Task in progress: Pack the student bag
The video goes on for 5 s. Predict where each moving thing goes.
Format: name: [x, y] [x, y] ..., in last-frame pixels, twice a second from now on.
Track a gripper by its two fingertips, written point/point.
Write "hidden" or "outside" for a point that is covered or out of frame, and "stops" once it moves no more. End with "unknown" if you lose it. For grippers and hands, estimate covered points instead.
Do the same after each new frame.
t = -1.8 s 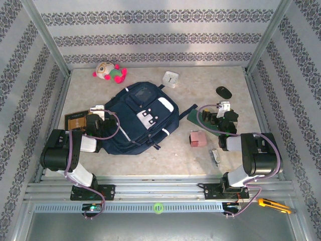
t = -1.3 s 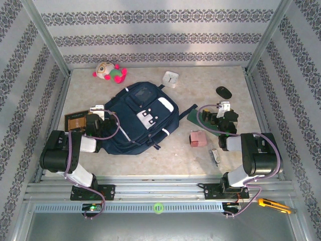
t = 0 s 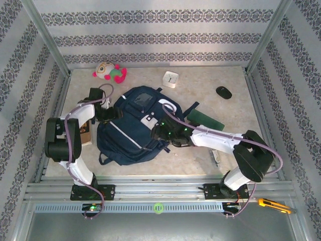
navy blue backpack: [139, 126] [144, 125] [148, 124] [148, 124] [148, 124] [148, 122] [146, 120] [141, 118] [140, 119] [141, 119] [142, 114]
robot's left gripper: [110, 119]/[120, 116] [121, 132]/[132, 129] [130, 116]/[139, 126] [157, 128]/[160, 142] [162, 130]/[164, 145] [160, 128]/[163, 142] [156, 121]/[156, 121] [144, 110]/[144, 110] [144, 111]/[144, 111] [144, 109]/[144, 109] [144, 100]/[144, 100]
robot's right gripper: [155, 134]/[170, 140] [165, 111]/[178, 117] [174, 104]/[190, 107] [185, 120]/[201, 122] [186, 123]/[202, 125] [185, 123]/[201, 125] [185, 125]/[200, 122] [183, 127]/[190, 118] [178, 121]/[182, 113] [179, 118]/[179, 118] [174, 119]/[174, 119]

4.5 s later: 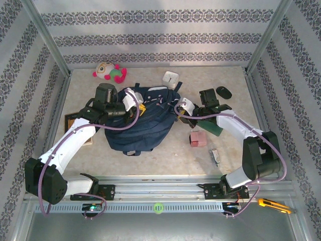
navy blue backpack: [141, 119] [142, 114] [148, 112] [150, 113] [150, 112] [150, 111] [149, 110] [150, 110] [155, 110] [159, 109] [161, 107]
small white clock: [171, 79] [171, 79] [172, 75] [172, 75] [172, 74] [172, 73] [172, 73] [172, 73] [172, 73] [172, 72] [173, 70]
robot's left gripper: [144, 109]/[144, 109] [144, 100]/[144, 100] [159, 103]/[160, 103] [141, 103]/[148, 116] [145, 114]/[151, 128] [150, 117]/[150, 117] [146, 107]/[146, 107] [150, 104]/[150, 104] [146, 100]/[154, 103] [143, 109]/[148, 124] [153, 115]/[152, 128]
robot's right gripper: [179, 118]/[179, 118] [174, 119]/[174, 119] [168, 129]/[168, 129] [172, 131]/[172, 131] [172, 131]/[172, 131] [173, 129]/[173, 129] [169, 129]/[169, 129] [144, 135]/[144, 135] [151, 133]/[151, 133] [171, 132]/[172, 132] [172, 135]/[172, 135]

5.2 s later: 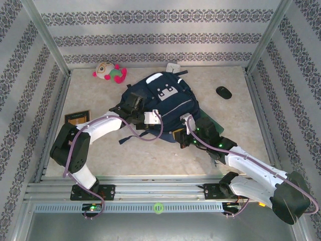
navy blue backpack: [161, 106] [154, 108] [150, 108] [151, 105] [150, 107] [148, 110] [147, 114] [145, 118] [143, 119] [143, 120] [145, 122]
robot's left gripper: [154, 121]/[154, 121] [148, 116]/[148, 116] [142, 102]/[142, 102] [145, 99]/[145, 99] [146, 95]/[146, 95] [147, 94]/[147, 94] [145, 92]/[145, 92] [116, 102]/[128, 99] [113, 134]/[123, 128] [115, 129]/[124, 124] [115, 117]/[125, 113]
robot's right gripper: [173, 134]/[173, 134] [169, 131]/[169, 131] [161, 131]/[161, 131] [152, 130]/[152, 130] [139, 130]/[139, 130] [126, 128]/[126, 127] [113, 134]/[120, 130] [130, 129]/[139, 125] [169, 117]/[177, 120] [160, 130]/[167, 132] [152, 133]/[160, 135]

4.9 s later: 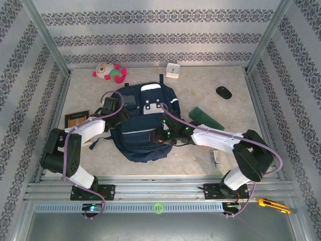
black and orange book: [78, 129] [78, 129] [78, 129] [78, 129] [78, 129] [78, 129] [78, 129] [81, 128] [83, 127] stops
robot's left gripper: [116, 119]/[126, 115] [111, 120]/[121, 117] [116, 115]/[127, 120] [104, 113]/[117, 114] [68, 121]/[81, 114] [63, 138]/[74, 127] [62, 137]/[74, 127] [69, 137]/[79, 127] [71, 137]/[81, 128] [72, 139]/[82, 129] [77, 134]/[84, 125]
robot's right gripper: [151, 139]/[159, 140] [168, 118]/[175, 121] [188, 122]/[196, 126] [173, 125]/[181, 128] [111, 125]/[120, 127] [87, 130]/[95, 131] [80, 136]/[89, 136] [85, 132]/[95, 132] [95, 127]/[104, 126] [95, 129]/[101, 129] [98, 127]/[102, 128]

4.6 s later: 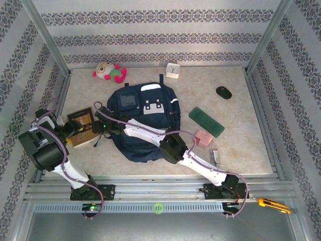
black and orange book: [83, 127] [85, 125] [87, 122] [91, 117] [106, 104] [121, 90] [137, 82] [149, 82] [152, 83] [153, 91] [154, 106]
robot's left gripper: [73, 139]/[82, 129] [77, 132]/[84, 123] [80, 129]/[86, 120] [85, 128]/[87, 126] [76, 117]/[78, 116] [97, 96]/[98, 96] [131, 95]/[131, 97] [139, 96]/[139, 98] [139, 95]/[139, 97] [135, 96]/[139, 106] [130, 106]/[135, 122]
robot's right gripper: [95, 129]/[101, 129] [99, 127]/[102, 127] [99, 127]/[102, 127] [98, 128]/[102, 128] [96, 124]/[105, 124] [126, 94]/[136, 93] [159, 100]/[171, 92] [156, 96]/[164, 89] [155, 97]/[156, 91] [165, 99]/[166, 98] [172, 122]/[173, 121]

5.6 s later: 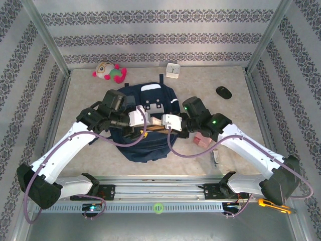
black and orange book: [154, 126] [160, 121] [166, 116] [172, 111] [169, 107] [172, 107] [177, 108] [178, 106] [188, 109] [199, 112] [199, 112]
robot's left gripper: [145, 118]/[146, 133] [149, 125]/[149, 127] [151, 117]/[152, 119] [151, 111]/[152, 113] [152, 107]/[153, 109] [154, 108]/[154, 111] [156, 107]/[156, 109] [152, 99]/[154, 107] [143, 120]/[146, 136] [150, 129]/[152, 145] [149, 122]/[153, 137]
robot's right gripper: [168, 128]/[168, 127] [171, 127]/[174, 116] [183, 120]/[187, 110] [189, 116]/[196, 103] [191, 121]/[200, 107] [192, 119]/[202, 107] [188, 119]/[190, 111] [190, 115]/[190, 114] [205, 116]/[206, 116] [205, 120]/[206, 120] [205, 120]/[206, 120]

